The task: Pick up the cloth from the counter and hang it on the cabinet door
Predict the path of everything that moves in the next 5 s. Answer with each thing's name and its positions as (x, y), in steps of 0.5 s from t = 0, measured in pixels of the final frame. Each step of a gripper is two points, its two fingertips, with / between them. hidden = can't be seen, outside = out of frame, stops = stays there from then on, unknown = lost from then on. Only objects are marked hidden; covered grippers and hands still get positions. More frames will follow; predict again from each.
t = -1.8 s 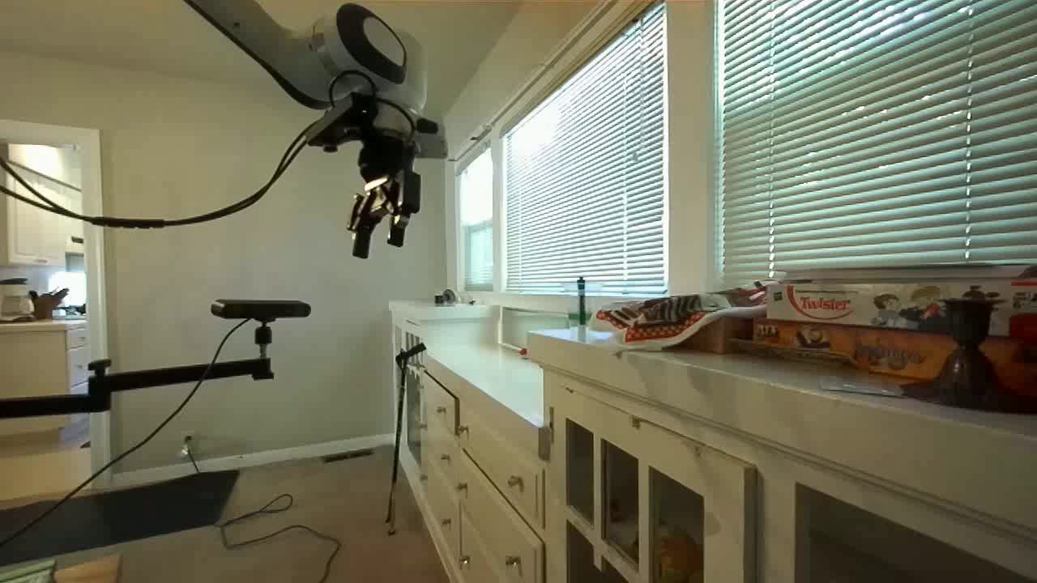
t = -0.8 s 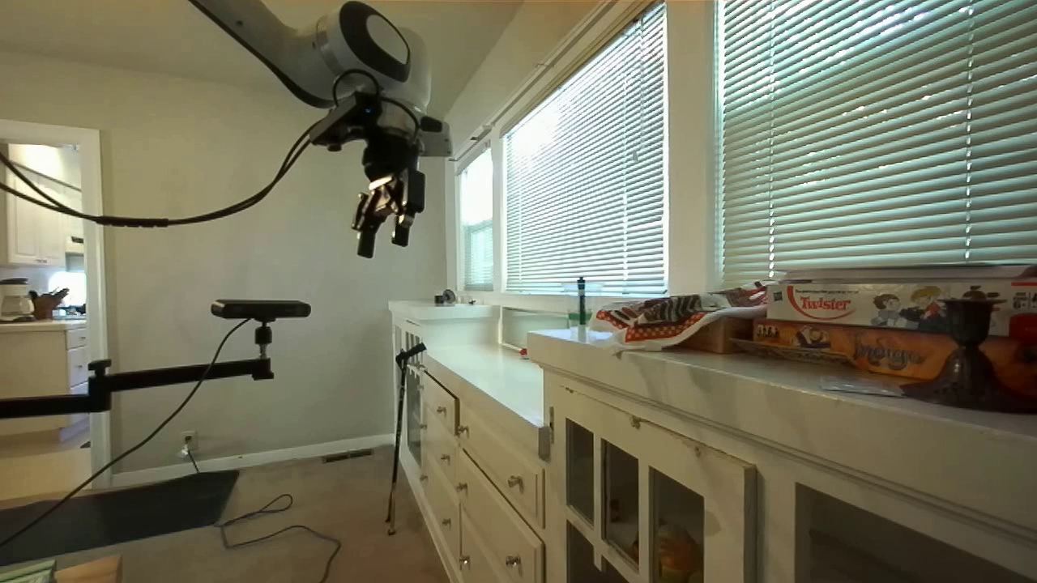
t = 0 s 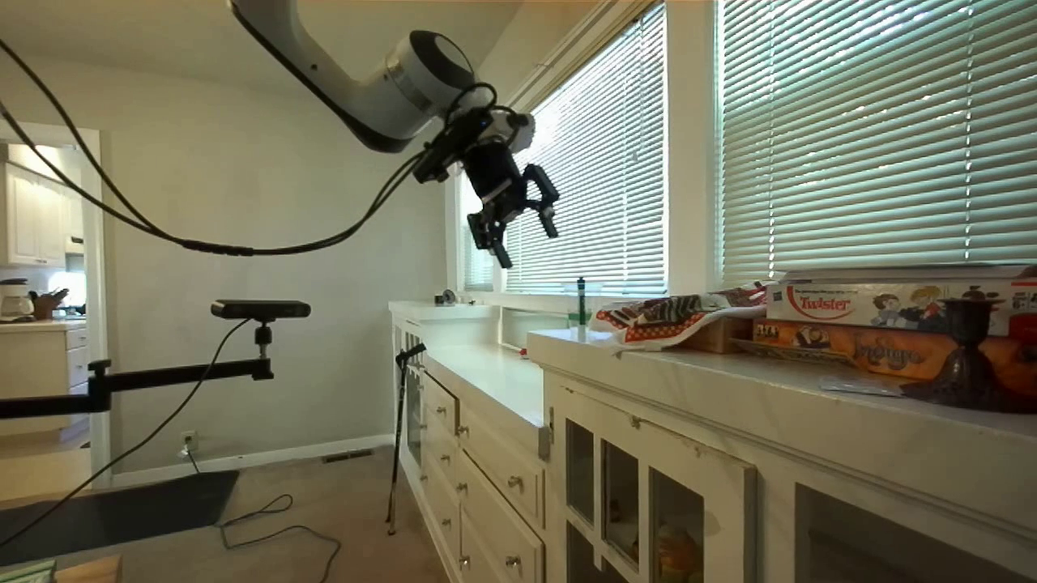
red and white patterned cloth: (676, 317) (676, 317) (676, 317) (676, 317) (678, 317) (674, 316) (670, 315) (634, 292) (586, 263) (540, 236) (523, 273)
gripper: (551, 236)/(509, 266) (613, 250)/(570, 276) (634, 283)/(591, 308) (659, 301)/(620, 330) (654, 311)/(623, 337) (656, 311)/(643, 323) (644, 301)/(643, 302) (642, 203)/(641, 204) (583, 116)/(583, 117) (531, 58)/(531, 60) (560, 3)/(560, 6)

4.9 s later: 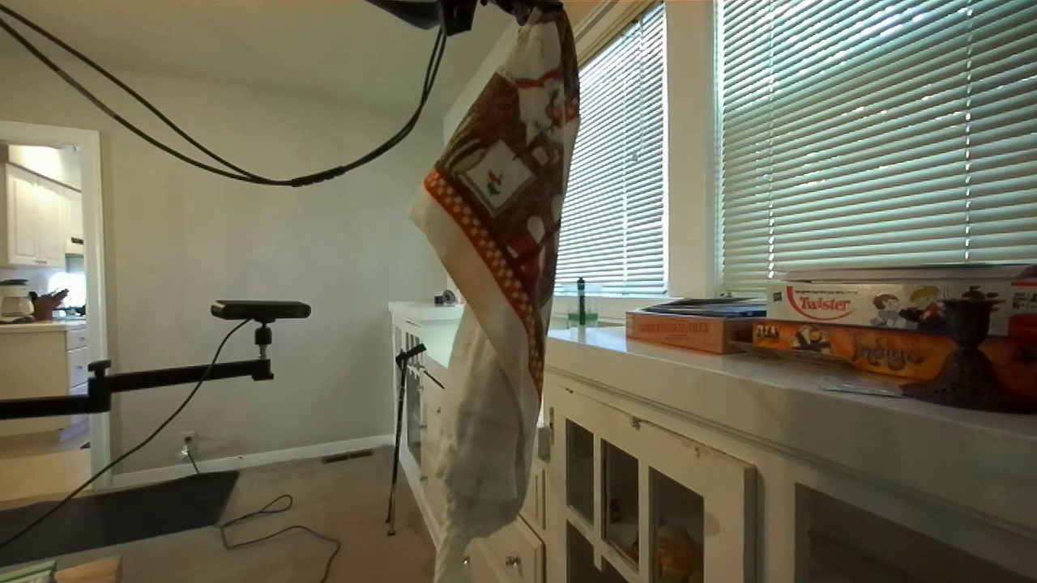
red and white patterned cloth: (504, 267) (648, 313) (683, 311) (710, 305) (737, 300) hidden hidden hidden hidden hidden hidden
gripper: (555, 7)/(555, 9) (632, 19)/(631, 22) (666, 35)/(666, 37) (680, 34)/(681, 36) outside outside outside outside stops

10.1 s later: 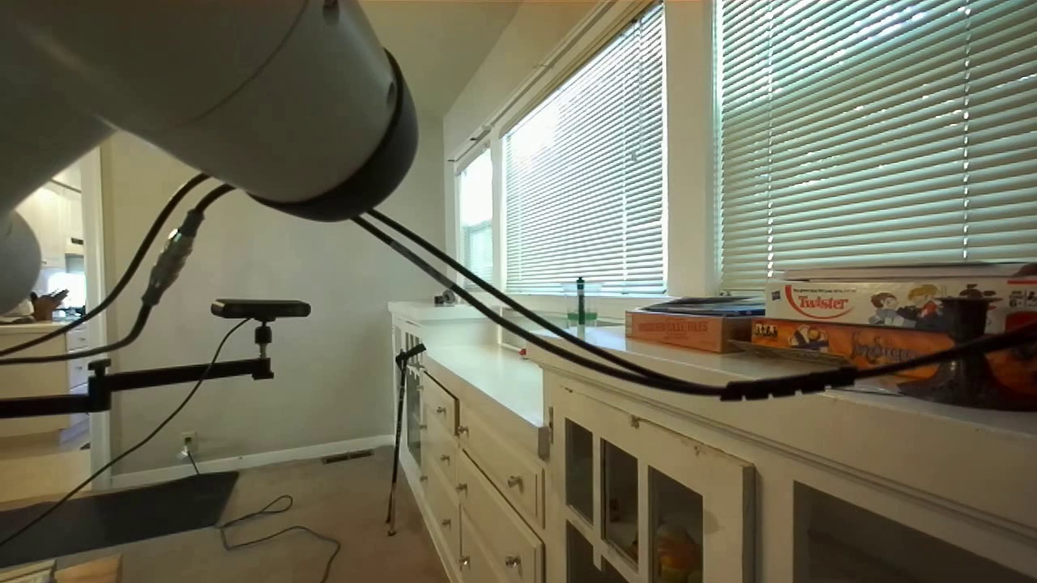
gripper: outside outside outside outside outside outside outside outside outside outside outside/(949, 68)

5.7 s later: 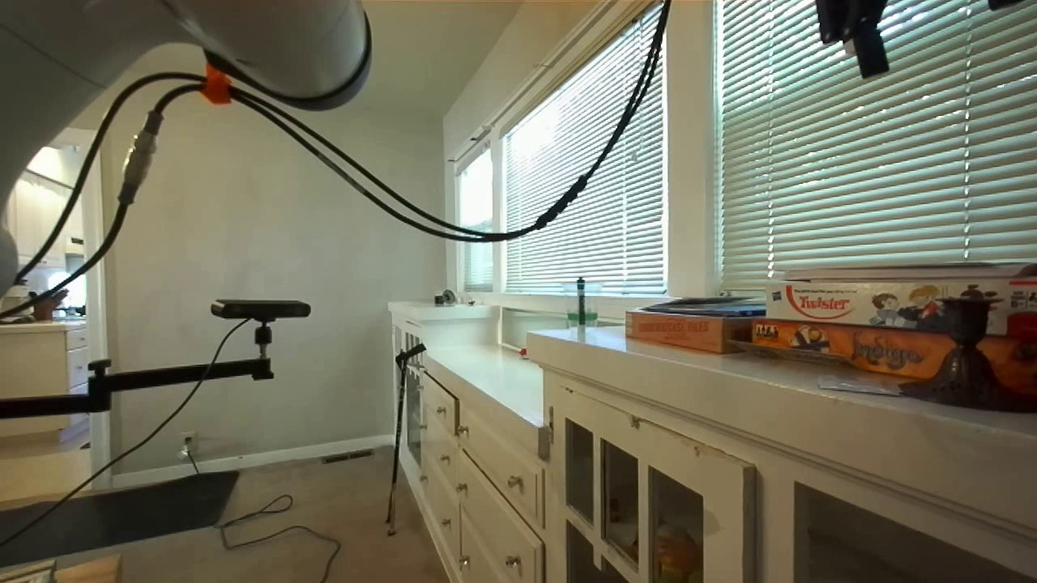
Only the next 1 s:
gripper: (1011, 4)/(886, 72) (872, 109)/(791, 124) (724, 161)/(667, 156)

